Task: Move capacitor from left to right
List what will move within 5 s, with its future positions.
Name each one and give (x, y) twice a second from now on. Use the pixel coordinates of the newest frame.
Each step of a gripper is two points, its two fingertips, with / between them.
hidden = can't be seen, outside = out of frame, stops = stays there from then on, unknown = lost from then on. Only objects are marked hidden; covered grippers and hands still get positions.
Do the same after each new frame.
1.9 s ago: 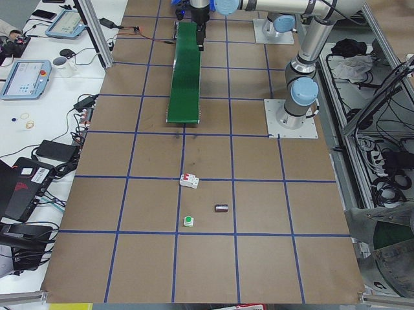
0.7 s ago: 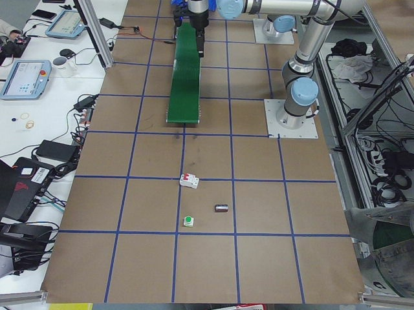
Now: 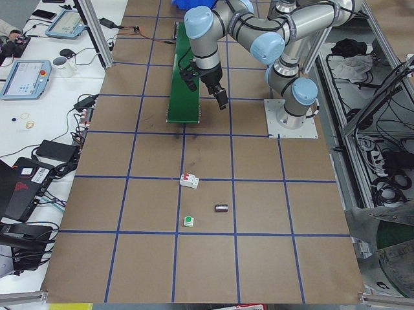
robot's left gripper: (223, 109)/(212, 95) (227, 125)/(212, 113) (227, 141)/(212, 129) (230, 155)/(217, 141) (234, 172)/(227, 154) (235, 194)/(231, 174) (222, 203)/(220, 183) (224, 205)/(223, 186) (229, 213)/(228, 193) (227, 219)/(226, 199) (223, 219)/(222, 200)

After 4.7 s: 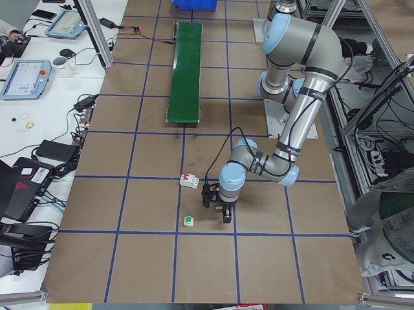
dark cylindrical capacitor: (222, 208) (222, 208) (222, 208) (222, 208) hidden hidden hidden hidden (222, 209) (225, 207) (213, 180)
robot's left gripper: (226, 219)/(225, 200) (222, 220)/(222, 201) (222, 220)/(221, 202) (222, 219)/(221, 204) (219, 219)/(218, 204) (218, 221)/(217, 206) (219, 220)/(217, 205) (220, 214)/(219, 201) (222, 213)/(220, 202) (228, 213)/(227, 206) (222, 194)/(222, 187)
robot's right gripper: outside outside (197, 3)/outside (196, 9)/(195, 0) (196, 13)/(195, 6) stops

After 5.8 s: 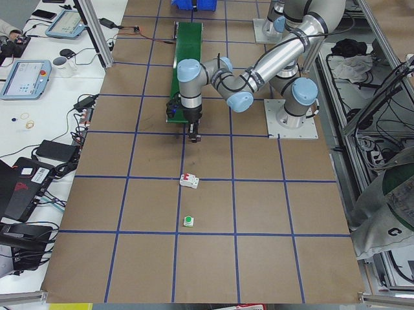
dark cylindrical capacitor: (195, 138) (192, 123) (189, 108) (186, 94) (187, 94) (188, 94) (188, 93) (189, 88) (189, 83) (189, 78) (189, 72)
robot's left gripper: (195, 143)/(196, 138) (186, 120)/(188, 115) (185, 100)/(186, 96) (187, 98)/(187, 93) (188, 102)/(188, 97) (188, 103)/(187, 96) (178, 96)/(178, 84) (167, 85)/(167, 73) (166, 82)/(166, 70) (168, 86)/(168, 75) (170, 88)/(169, 77)
robot's right gripper: (196, 13)/(196, 5) (196, 13)/(196, 5) (196, 13)/(196, 5) (196, 13)/(196, 5) (196, 13)/(196, 5) (196, 13)/(196, 5) (196, 13)/(196, 5) (196, 13)/(196, 6) (196, 17)/(195, 10) (197, 21)/(197, 15) (195, 23)/(195, 17)

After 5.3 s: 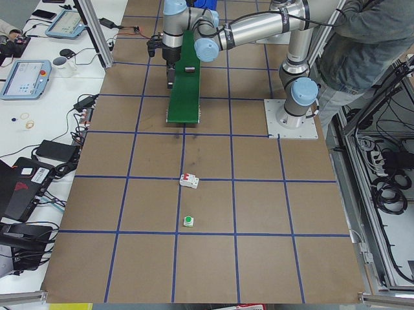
dark cylindrical capacitor: (190, 69) (190, 65) hidden hidden hidden hidden (192, 43) (192, 39) (192, 35) hidden hidden
robot's left gripper: (170, 89)/(169, 78) (170, 89)/(169, 78) (170, 88)/(169, 77) (170, 85)/(169, 73) (186, 76)/(185, 63) (201, 68)/(200, 55) (222, 56)/(220, 43) (230, 52)/(228, 39) (215, 63)/(213, 50) (207, 72)/(205, 59) (205, 73)/(204, 60)

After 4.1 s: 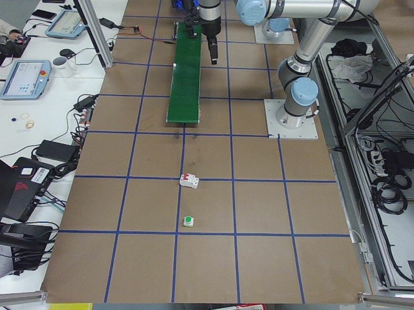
robot's left gripper: (214, 65)/(211, 52) (206, 72)/(204, 60) (205, 73)/(203, 60) (203, 74)/(203, 61) (203, 74)/(203, 62) (203, 69)/(205, 57) (201, 67)/(205, 55) (204, 65)/(209, 53) (202, 61)/(206, 48) (201, 58)/(204, 45) (201, 57)/(204, 43)
robot's right gripper: (192, 31)/(193, 28) (192, 32)/(193, 28) (193, 32)/(194, 30) (195, 31)/(195, 30) (191, 16)/(191, 14) outside outside outside outside outside outside

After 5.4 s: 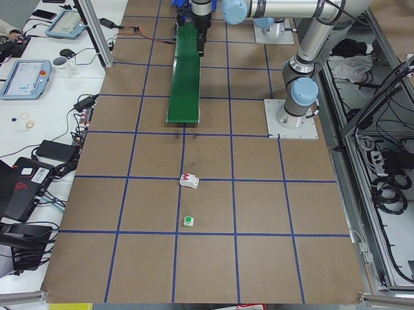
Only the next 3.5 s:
robot's right gripper: outside outside outside outside outside outside (192, 0)/outside (193, 1)/outside

